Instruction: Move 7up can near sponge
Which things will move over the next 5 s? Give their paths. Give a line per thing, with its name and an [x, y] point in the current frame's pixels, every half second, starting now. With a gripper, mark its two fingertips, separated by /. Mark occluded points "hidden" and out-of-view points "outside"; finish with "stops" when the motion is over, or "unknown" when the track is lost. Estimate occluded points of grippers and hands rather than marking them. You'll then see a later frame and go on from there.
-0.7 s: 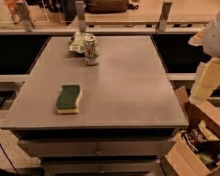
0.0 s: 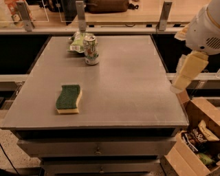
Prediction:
7up can: [91, 50] [91, 50] [91, 50] [91, 50] [91, 50] [91, 50] [84, 53] [83, 52] [88, 56] [94, 64] [93, 76]
robot gripper: [173, 90]/[175, 36] [152, 81]/[155, 34] [130, 72]/[136, 32] [112, 65]/[118, 30] [99, 63]/[105, 30] [87, 62]/[92, 31] [78, 57]/[79, 41] [77, 55]/[79, 40] [82, 59]/[83, 43] [88, 68]/[88, 50] [88, 81]/[86, 61]

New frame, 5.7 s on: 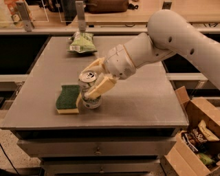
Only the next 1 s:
robot gripper: [86, 96]/[82, 74] [86, 100]/[80, 72] [89, 108]/[79, 66]

